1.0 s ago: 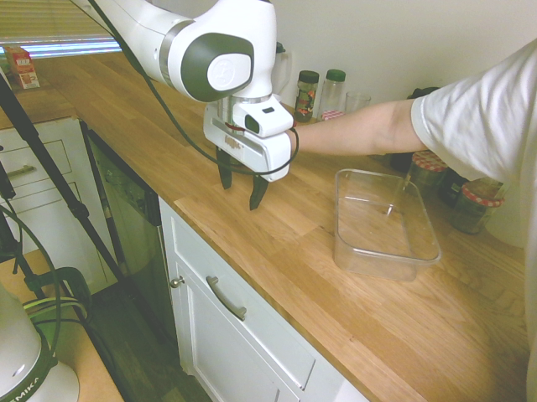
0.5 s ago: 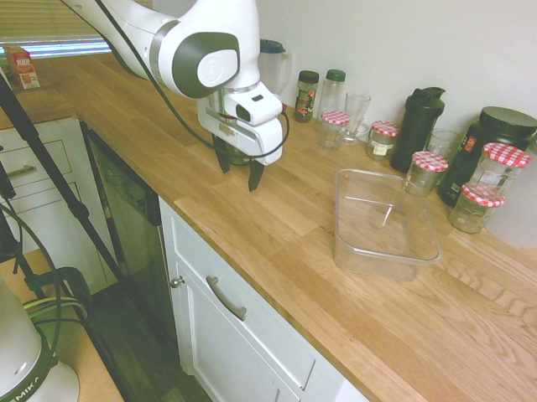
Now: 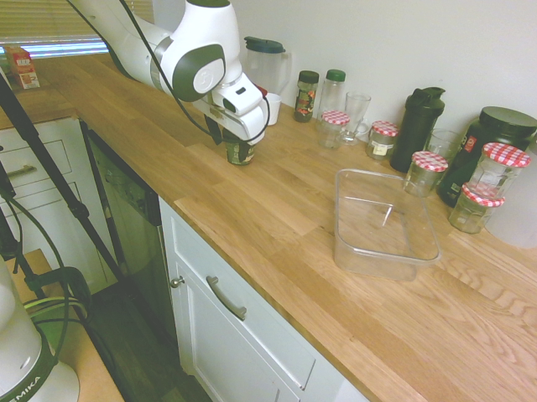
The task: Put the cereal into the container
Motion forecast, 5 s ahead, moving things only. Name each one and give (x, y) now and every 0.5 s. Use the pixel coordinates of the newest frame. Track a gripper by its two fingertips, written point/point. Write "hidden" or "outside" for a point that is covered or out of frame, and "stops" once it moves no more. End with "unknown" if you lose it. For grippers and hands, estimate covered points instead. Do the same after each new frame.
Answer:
green cereal cup: (240, 145) (240, 145) (242, 144) (240, 142) (240, 142) (241, 142) (245, 143) (280, 129) (341, 136) (380, 173) (385, 207)
gripper: (244, 159)/(221, 143) (239, 158)/(217, 143) (250, 155)/(226, 146) (249, 155)/(226, 146) (251, 150)/(229, 140) (250, 155)/(228, 144) (252, 155)/(234, 145) (290, 139)/(271, 128) (344, 145)/(324, 131) (389, 189)/(367, 170) (389, 225)/(369, 205)

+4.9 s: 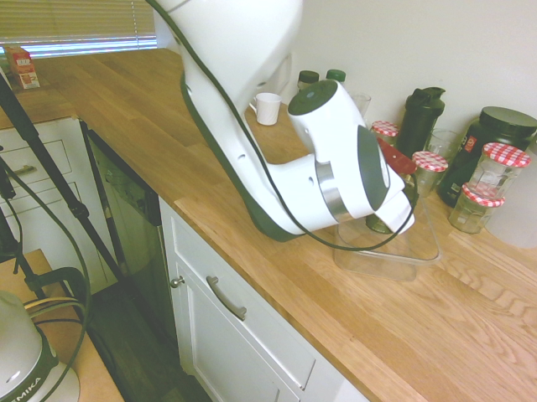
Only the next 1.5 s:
green cereal cup: (385, 207) (380, 209) (395, 188) (382, 203)
gripper: (389, 222)/(368, 202) (384, 228)/(367, 208) (404, 207)/(386, 186) (395, 200)/(374, 172)

